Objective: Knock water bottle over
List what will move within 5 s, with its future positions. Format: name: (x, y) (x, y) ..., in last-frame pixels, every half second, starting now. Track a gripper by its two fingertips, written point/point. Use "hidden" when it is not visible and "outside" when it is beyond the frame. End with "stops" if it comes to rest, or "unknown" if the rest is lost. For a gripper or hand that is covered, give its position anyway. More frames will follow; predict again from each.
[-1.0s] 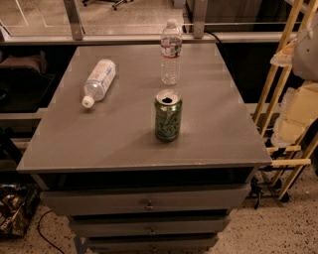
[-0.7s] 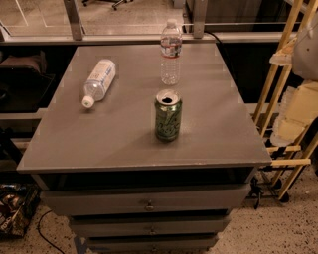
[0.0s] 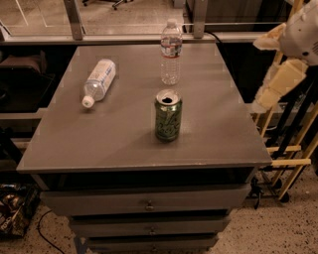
clear water bottle with red-striped label: (171, 53) (171, 53) (171, 53) (171, 53) (171, 53) (171, 53) (171, 53) (171, 53) (171, 53) (171, 52) (177, 44)
robot gripper with yellow fingers: (255, 109)/(254, 44) (237, 94)/(244, 37) (229, 90)/(239, 35) (201, 92)/(213, 44) (175, 89)/(193, 46) (163, 78)/(187, 37) (159, 70)/(181, 36) (160, 63)/(177, 39) (161, 56)/(173, 42) (163, 56)/(173, 42) (168, 49)/(178, 34)

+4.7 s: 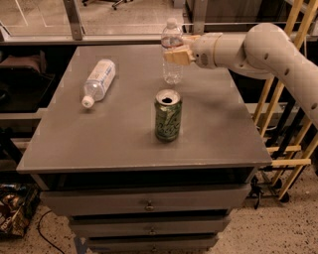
clear water bottle with red-striped label: (172, 52) (179, 40) (189, 36) (196, 53) (192, 68) (184, 82) (181, 90) (178, 92) (177, 91) (178, 86) (179, 80)
robot gripper with yellow fingers: (164, 56)/(174, 42) (170, 46)/(180, 31) (180, 43)/(188, 26) (188, 61)/(193, 43) (186, 76)/(189, 59) (182, 90)/(182, 73) (180, 97)/(179, 80) (178, 99)/(177, 83) (177, 98)/(176, 82) (179, 103)/(172, 75) (181, 108)/(168, 67)

